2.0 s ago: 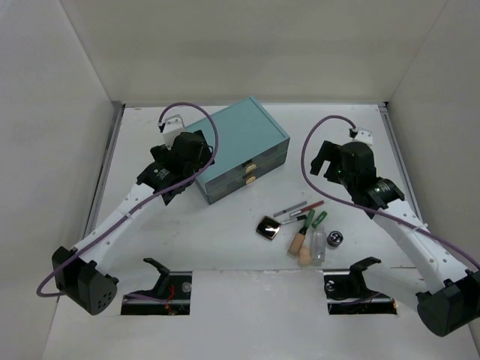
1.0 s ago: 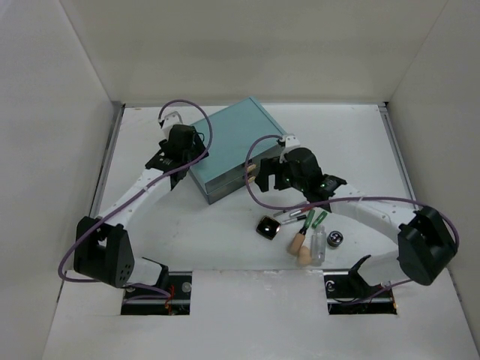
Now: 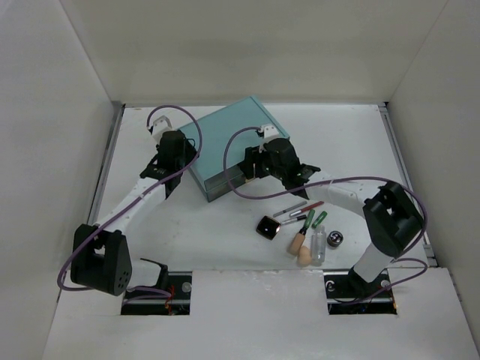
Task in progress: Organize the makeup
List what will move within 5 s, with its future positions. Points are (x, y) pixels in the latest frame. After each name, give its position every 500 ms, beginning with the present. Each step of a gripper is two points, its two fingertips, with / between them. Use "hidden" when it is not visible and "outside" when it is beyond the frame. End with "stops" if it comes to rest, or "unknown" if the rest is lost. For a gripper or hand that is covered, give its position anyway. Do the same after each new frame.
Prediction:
teal organizer box: (235, 147) (236, 142) (239, 139) (240, 137) stops
clear drawer with gold knob: (244, 160) (244, 156) (257, 174) (262, 179) stops
clear drawer with gold knob: (246, 174) (246, 170) (249, 168) (250, 167) stops
beige foundation bottle: (298, 241) (298, 241) (298, 241) (298, 241) (298, 241) (298, 241) (297, 241) (291, 231) (274, 189) (262, 163) (261, 174)
robot's left gripper: (188, 153)/(194, 149) (189, 145)/(195, 142) (192, 141)/(197, 138) (194, 134)/(198, 131) (191, 133)/(199, 128) (178, 152)/(203, 142) (180, 174)/(207, 168) (170, 177)/(197, 169) (173, 179)/(200, 172) (215, 197)/(242, 205) (244, 213)/(268, 228)
robot's right gripper: (241, 166)/(256, 161) (243, 163)/(253, 160) (262, 188)/(272, 185) (266, 193)/(276, 190) (266, 198)/(285, 193) (286, 230)/(306, 231) (289, 235)/(308, 240) (292, 234)/(302, 237) (272, 193)/(281, 193) (260, 158)/(269, 159) (265, 148)/(289, 153)

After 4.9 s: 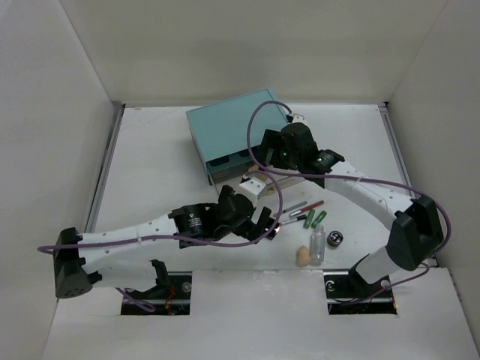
beige foundation bottle: (261, 174) (261, 175) (261, 175) (261, 175) (261, 175) (261, 175) (261, 175) (265, 177) (273, 179) (277, 178) (277, 178)
black square compact: (268, 227) (268, 227) (268, 227) hidden hidden hidden hidden hidden hidden (252, 173) (252, 173)
robot's left gripper: (239, 213)/(264, 228) (262, 221)/(284, 237) (263, 223)/(284, 237) (260, 223)/(281, 236) (263, 226)/(278, 235) (266, 204)/(281, 216) (228, 156)/(246, 161) (237, 168)/(254, 173) (252, 169)/(269, 176) (245, 165)/(266, 173) (240, 160)/(266, 169)
robot's right gripper: (257, 154)/(279, 158) (312, 133)/(334, 142) (317, 145)/(340, 155) (322, 148)/(344, 157) (327, 148)/(349, 158) (322, 161)/(345, 171) (320, 179)/(343, 190) (319, 183)/(342, 194) (319, 183)/(341, 194) (317, 185)/(340, 196) (304, 218)/(328, 227)

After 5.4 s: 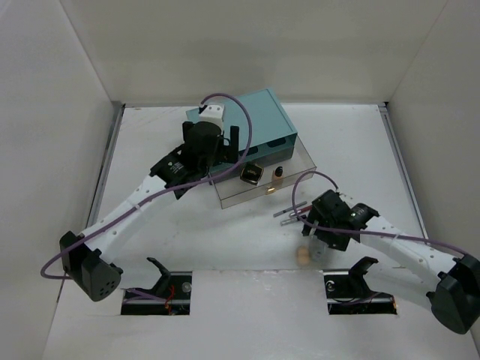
clear plastic bottle: (318, 245) (315, 234) (313, 227) hidden hidden (249, 184) (248, 185) (247, 185) (247, 185) (247, 185) hidden
peach makeup sponge: (303, 256) (290, 250) (276, 242) (269, 232) (267, 228) stops
small dark round jar: hidden hidden (335, 239) (335, 239) (335, 239) (335, 239) (335, 239) (335, 239) (335, 239) (331, 233) (314, 206)
robot's left gripper: (207, 143)/(236, 147) (190, 146)/(219, 146) (181, 149)/(209, 148) (172, 151)/(199, 148) (162, 153)/(190, 147) (162, 154)/(190, 148) (171, 152)/(198, 148) (186, 149)/(211, 146) (192, 143)/(219, 141) (194, 149)/(221, 148) (190, 156)/(218, 156)
robot's right gripper: (305, 234)/(329, 245) (312, 236)/(320, 240) (303, 188)/(315, 188) (251, 168)/(258, 155) (241, 186)/(243, 173) (248, 186)/(250, 173) (250, 168)/(262, 148) (314, 185)/(340, 190) (326, 219)/(348, 235) (327, 231)/(337, 239) (316, 198)/(329, 206)

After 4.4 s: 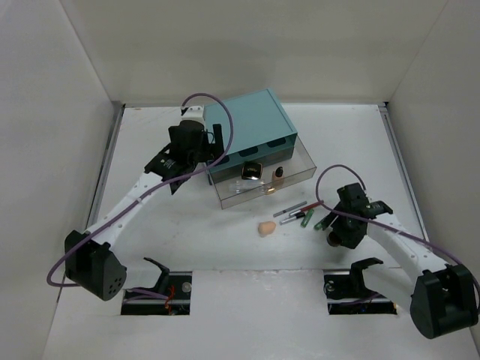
small dark round jar: (335, 239) (318, 212) (302, 185) (287, 162) (286, 166) (286, 166) (286, 166) hidden (286, 166) stops
robot's left gripper: (194, 146)/(221, 145) (190, 152)/(217, 152) (203, 163)/(230, 167) (248, 194)/(272, 211) (263, 210)/(283, 232) (264, 221)/(280, 240) (272, 226)/(274, 228) (285, 169)/(287, 171) (281, 167)/(284, 169) (263, 153)/(275, 159) (261, 152)/(275, 160)
robot's right gripper: (325, 229)/(342, 243) (321, 218)/(332, 227) (298, 154)/(311, 158) (282, 159)/(296, 162) (280, 154)/(300, 158) (303, 147)/(324, 153) (307, 150)/(328, 157) (309, 148)/(330, 155) (313, 150)/(333, 158) (317, 150)/(338, 159) (315, 151)/(336, 160)

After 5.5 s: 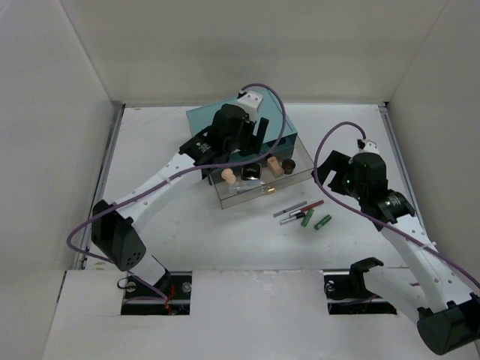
clear drawer with gold knob: (262, 177) (262, 177) (262, 177) (260, 174) (253, 161) (247, 148) stops
clear drawer with gold knob: (251, 165) (251, 165) (251, 165) (250, 165) (248, 164) (248, 164) (248, 164) (248, 164) (248, 164) (249, 166) (255, 179)
beige foundation bottle: (273, 164) (273, 164) (273, 164) (271, 161) (265, 151) hidden hidden hidden hidden hidden hidden
black square compact: (252, 170) (252, 170) (252, 170) (250, 169) (244, 157) hidden hidden hidden hidden hidden hidden
clear plastic bottle: (247, 185) (247, 185) (247, 185) (245, 183) (239, 173) hidden hidden hidden hidden hidden hidden
peach makeup sponge: (229, 176) (229, 176) (229, 176) (228, 174) (223, 163) hidden hidden hidden hidden hidden hidden
robot's left gripper: (242, 128)/(262, 137) (186, 120)/(199, 118) (193, 127)/(197, 126) stops
robot's right gripper: (314, 171)/(334, 179) (282, 198)/(302, 198) (273, 200)/(291, 199) (262, 187)/(273, 185) (253, 174)/(265, 172) (242, 150)/(257, 149) (243, 161)/(263, 158) (240, 166)/(260, 163) (246, 163)/(255, 161) (248, 167)/(257, 165) (257, 192)/(267, 190)

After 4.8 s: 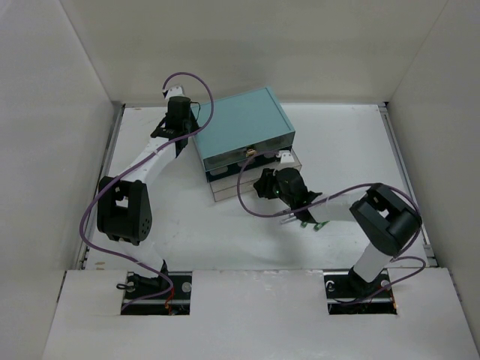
clear drawer with gold knob: (253, 176) (256, 184) (258, 188) stops
green lip balm tube: (323, 223) hidden (323, 223) (323, 223) (325, 226) (309, 196) (282, 191) hidden hidden hidden hidden
robot's left gripper: (194, 125)/(196, 125) (195, 126)/(197, 125) (193, 127)/(199, 125) (188, 130)/(214, 125) (219, 168)/(246, 174) (210, 168)/(238, 173) (211, 171)/(239, 177) (258, 190)/(279, 208) (294, 217)/(305, 234) (292, 218)/(298, 227) (291, 218)/(294, 224)
robot's right gripper: (255, 185)/(264, 184) (258, 198)/(268, 197) (267, 198)/(287, 197) (321, 203)/(339, 215) (325, 220)/(332, 224) (309, 188)/(314, 191) (278, 177)/(285, 180) (297, 157)/(312, 165) (330, 163)/(344, 173) (332, 167)/(346, 177) (333, 169)/(347, 179)

